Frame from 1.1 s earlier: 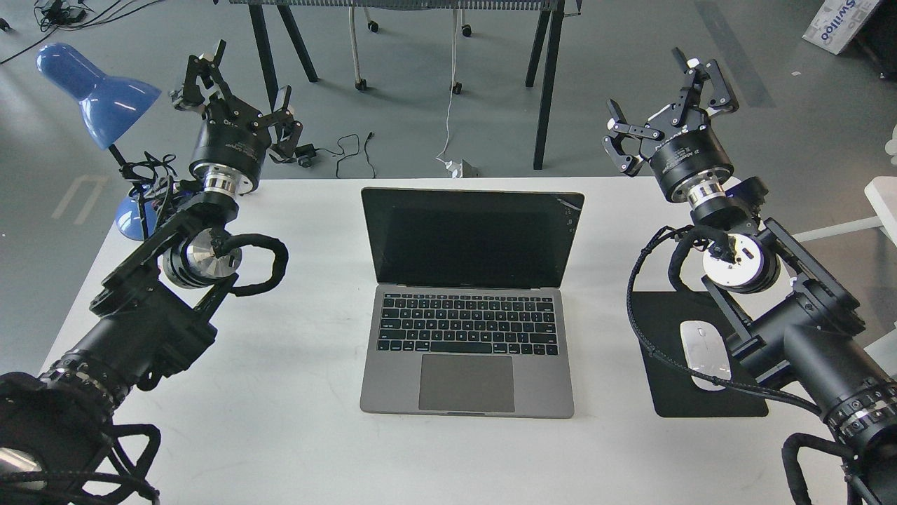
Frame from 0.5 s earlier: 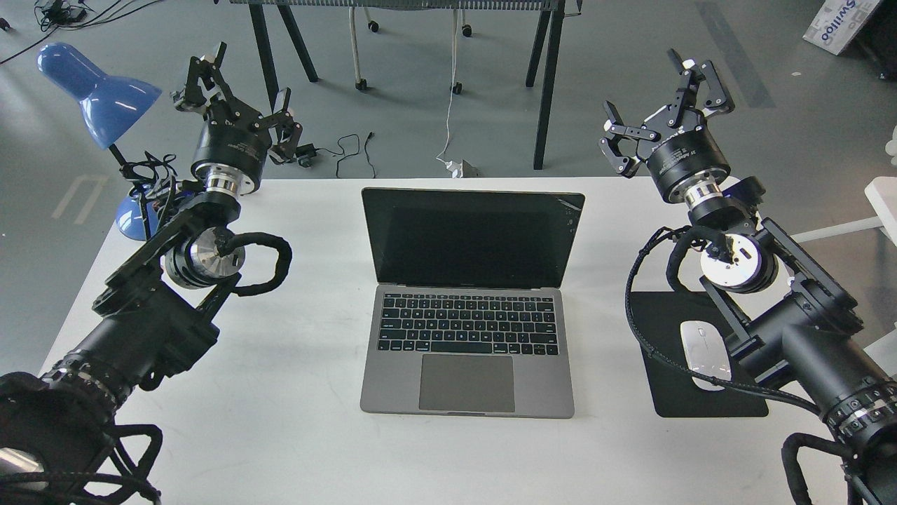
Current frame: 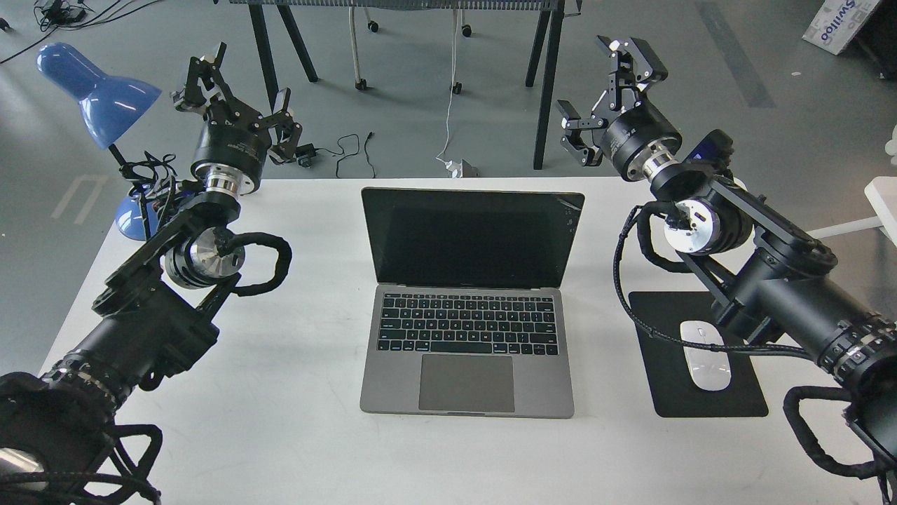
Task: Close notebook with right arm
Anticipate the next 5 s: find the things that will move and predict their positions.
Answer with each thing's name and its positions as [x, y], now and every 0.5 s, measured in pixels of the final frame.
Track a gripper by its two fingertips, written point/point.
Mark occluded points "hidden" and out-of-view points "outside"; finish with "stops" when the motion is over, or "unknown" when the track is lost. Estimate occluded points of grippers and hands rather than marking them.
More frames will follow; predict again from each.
grey laptop: [469, 302] [469, 302] [469, 302] [469, 306] [469, 312] [469, 330] [468, 349] stops
robot's right gripper: [594, 38]/[558, 98] [532, 51]/[529, 111] [504, 83]/[517, 135] [485, 111]/[504, 158] [466, 136]/[488, 182] [449, 180]/[477, 220] [426, 247]/[459, 280] [428, 314]/[465, 342] [443, 347]/[482, 371] [454, 365]/[495, 384] [435, 318]/[475, 341]

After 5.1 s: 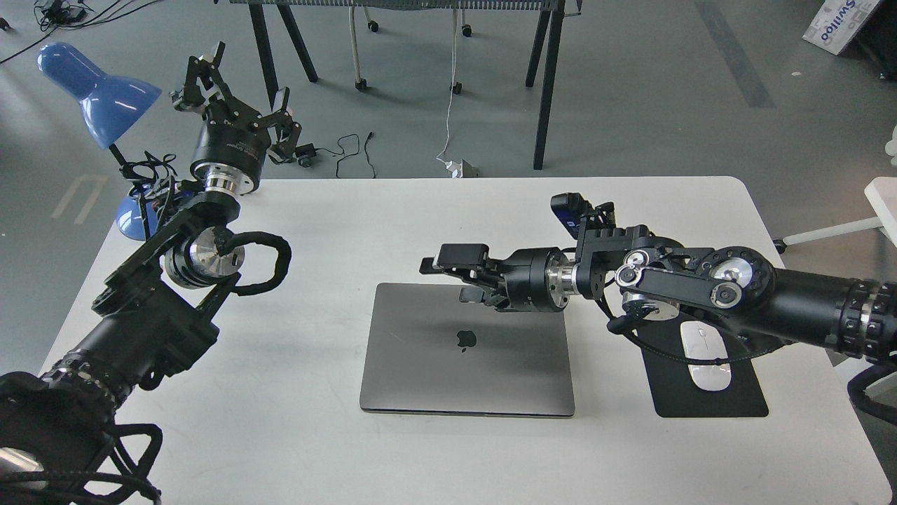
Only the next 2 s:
robot's right gripper: [425, 277]/[461, 304] [546, 8]/[538, 73] outside/[592, 50] outside/[589, 58] [660, 18]/[594, 71]

